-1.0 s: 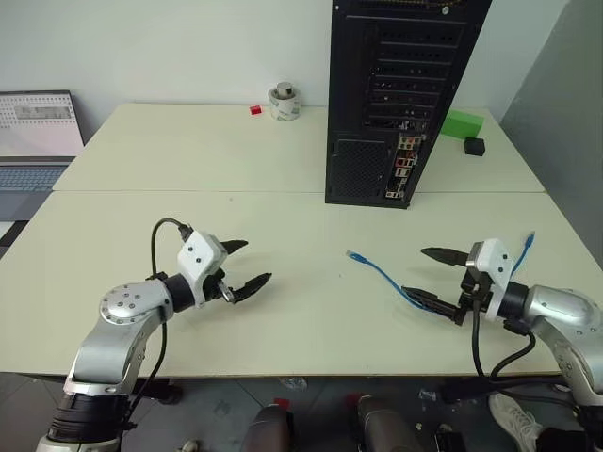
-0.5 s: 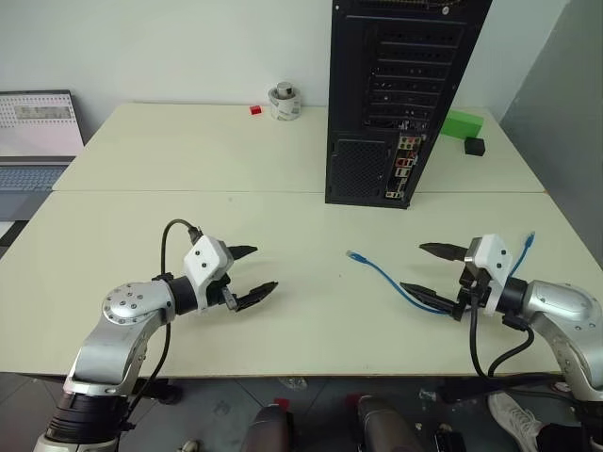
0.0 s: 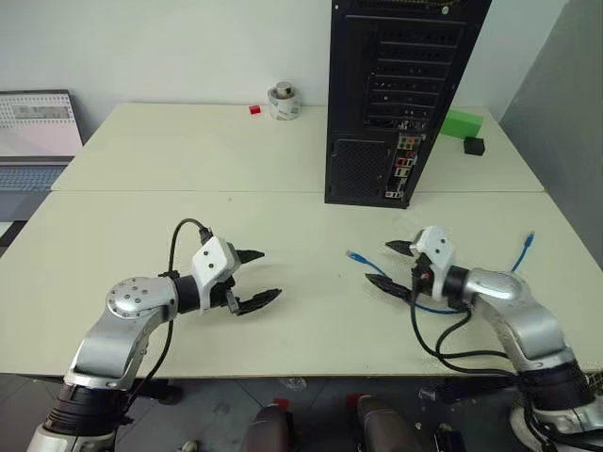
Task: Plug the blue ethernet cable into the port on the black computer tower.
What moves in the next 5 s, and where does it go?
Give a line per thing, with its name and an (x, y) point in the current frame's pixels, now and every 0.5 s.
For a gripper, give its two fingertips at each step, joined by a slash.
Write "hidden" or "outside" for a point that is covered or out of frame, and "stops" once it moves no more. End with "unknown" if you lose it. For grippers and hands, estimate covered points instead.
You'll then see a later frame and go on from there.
blue ethernet cable: (447, 282) (447, 282) (449, 284) (436, 283) (429, 286) (428, 286) (428, 285) (428, 286) (423, 279) stops
left gripper: (265, 254)/(282, 290) (269, 255)/(285, 292) (276, 253)/(291, 290) (304, 252)/(312, 291) (319, 260)/(321, 290) (321, 268)/(320, 282) (321, 270)/(320, 279) (324, 266)/(321, 276) (319, 253)/(315, 264) (319, 247)/(314, 260) (317, 243)/(313, 254)
right gripper: (384, 244)/(365, 274) (367, 254)/(351, 276) (364, 261)/(360, 266) (344, 268)/(342, 274) (335, 275)/(333, 282) (335, 274)/(332, 284) (337, 270)/(332, 291) (346, 256)/(338, 280) (336, 252)/(326, 275) (327, 252)/(321, 262) (324, 249)/(320, 256)

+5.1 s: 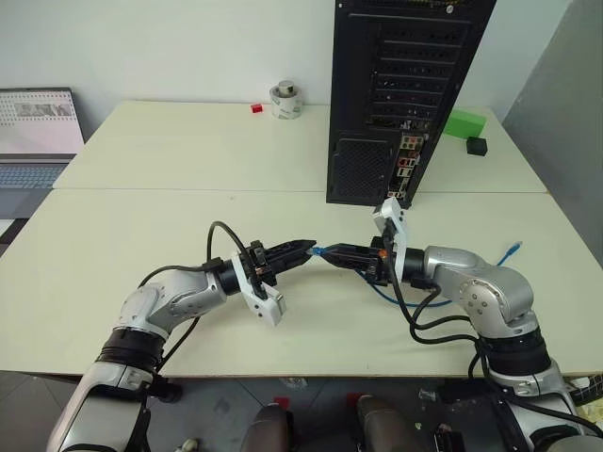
blue ethernet cable: (420, 279) (423, 281) (436, 271) (448, 262) (460, 253) (461, 252) (461, 251) (460, 250) (456, 248) (446, 243) (440, 240)
left gripper: (317, 242)/(313, 253) (313, 233)/(317, 259) (308, 216)/(319, 247) (313, 201)/(329, 230) (318, 186)/(338, 213) (318, 185)/(338, 213) (318, 184)/(337, 212) (318, 182)/(338, 210) (318, 176)/(339, 204) (313, 175)/(334, 201) (312, 175)/(332, 201)
right gripper: (323, 249)/(320, 255) (333, 247)/(331, 251) (360, 219)/(358, 223) (383, 194)/(382, 199) (406, 169)/(406, 175) (407, 167)/(407, 172) (406, 166)/(406, 171) (405, 164)/(405, 170) (401, 162)/(401, 168) (392, 160)/(392, 165) (386, 157)/(386, 163)

